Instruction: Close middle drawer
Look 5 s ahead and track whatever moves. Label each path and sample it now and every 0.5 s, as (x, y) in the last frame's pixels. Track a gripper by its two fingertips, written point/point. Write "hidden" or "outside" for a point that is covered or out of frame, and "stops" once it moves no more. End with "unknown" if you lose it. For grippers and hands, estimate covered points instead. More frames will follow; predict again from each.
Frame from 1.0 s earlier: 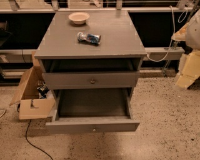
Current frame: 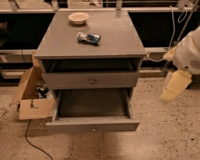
grey wooden drawer with knob: (93, 112) (93, 112) (93, 112) (93, 112) (93, 112) (93, 112) (93, 112) (93, 112) (93, 110) (93, 109) (93, 108)
robot gripper: (162, 101)/(164, 57) (149, 112)/(154, 72) (135, 122)/(143, 86) (125, 132)/(134, 100) (119, 140)/(127, 112) (115, 145)/(122, 121) (114, 142)/(120, 124) (114, 137)/(119, 125) (115, 128)/(119, 120) (117, 126)/(120, 119) (118, 124)/(122, 118)

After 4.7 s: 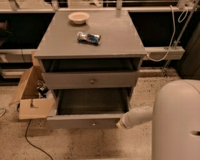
grey wooden drawer with knob: (93, 109) (93, 108) (93, 106) (93, 105) (93, 104) (93, 103) (93, 101) (93, 100) (93, 100) (93, 99) (93, 98)
robot gripper: (117, 125)/(121, 119) (118, 123)/(122, 117) (118, 122)/(122, 116) (118, 119)/(121, 113) (118, 118)/(121, 113) (116, 119)/(119, 115) (110, 117)/(114, 115) (111, 115)/(114, 113) (111, 113)/(114, 110) (112, 111)/(115, 108) (112, 108)/(116, 105)

